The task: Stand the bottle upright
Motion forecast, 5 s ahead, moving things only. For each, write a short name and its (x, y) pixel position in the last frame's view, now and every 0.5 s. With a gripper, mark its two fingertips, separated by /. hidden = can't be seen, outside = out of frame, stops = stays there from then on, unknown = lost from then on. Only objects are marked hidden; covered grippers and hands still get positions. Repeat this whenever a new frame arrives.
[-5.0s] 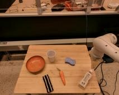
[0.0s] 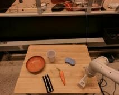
clear plastic bottle with white label: (86, 79) (86, 77) (86, 76) (86, 75) (86, 74) (86, 74) (86, 74) (86, 74) (86, 74) (85, 74) (85, 73)
robot's right gripper: (85, 83)/(83, 69) (84, 84)/(82, 70) (83, 83)/(80, 70) (82, 82)/(79, 70) (82, 82)/(78, 69) (82, 81)/(78, 69) (84, 82)/(81, 69) (88, 81)/(85, 69) (87, 79)/(85, 67) (86, 76)/(84, 71) (85, 74)/(85, 73)

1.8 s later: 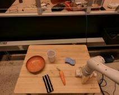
robot's right gripper: (82, 82)/(79, 70) (82, 82)/(78, 69) (83, 81)/(79, 69) (87, 82)/(84, 69) (88, 80)/(85, 68) (86, 77)/(84, 70) (85, 74)/(84, 73) (87, 74)/(86, 73) (87, 74)/(86, 74) (85, 76)/(84, 76) (86, 76)/(85, 76)

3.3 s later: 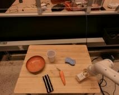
clear plastic bottle with white label: (85, 74) (85, 74) (85, 74) (85, 74) (86, 74) (86, 73) (86, 73) (86, 73) stops
robot's right gripper: (86, 74)/(85, 73) (88, 74)/(87, 73) (85, 75)/(84, 75) (85, 76)/(85, 76) (85, 75)/(84, 75) (85, 73)/(84, 73) (84, 72)/(83, 72) (85, 73)/(84, 73) (86, 75)/(85, 76) (85, 73)/(84, 74) (83, 72)/(82, 73)

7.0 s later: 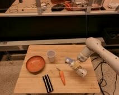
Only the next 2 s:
clear plastic bottle with white label: (77, 68) (75, 68) (74, 67) (79, 68) (80, 68)
robot's right gripper: (75, 68)/(74, 68) (72, 67)/(72, 68) (71, 66)/(71, 67) (77, 68)/(77, 69) (79, 68)/(79, 69)

